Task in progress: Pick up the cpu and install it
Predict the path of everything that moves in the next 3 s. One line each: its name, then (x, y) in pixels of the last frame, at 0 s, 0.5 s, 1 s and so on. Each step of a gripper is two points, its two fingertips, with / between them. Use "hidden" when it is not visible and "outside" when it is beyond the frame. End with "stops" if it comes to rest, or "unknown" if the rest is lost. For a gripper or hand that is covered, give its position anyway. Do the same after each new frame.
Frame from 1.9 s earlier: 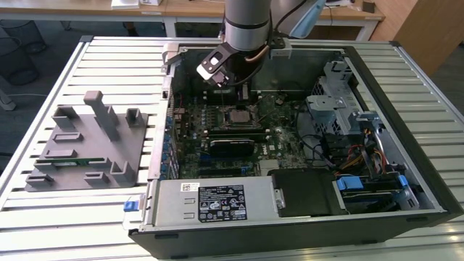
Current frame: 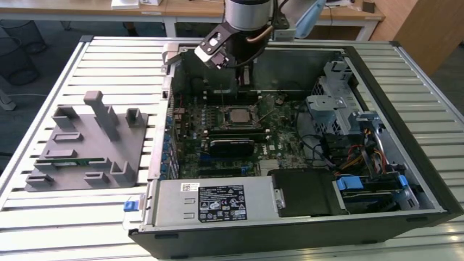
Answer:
gripper: (241, 100)/(241, 100) (241, 99)/(241, 99) (244, 101)/(244, 101) (253, 101)/(253, 101) (261, 101)/(261, 101) (267, 101)/(267, 101) (273, 101)/(273, 101)

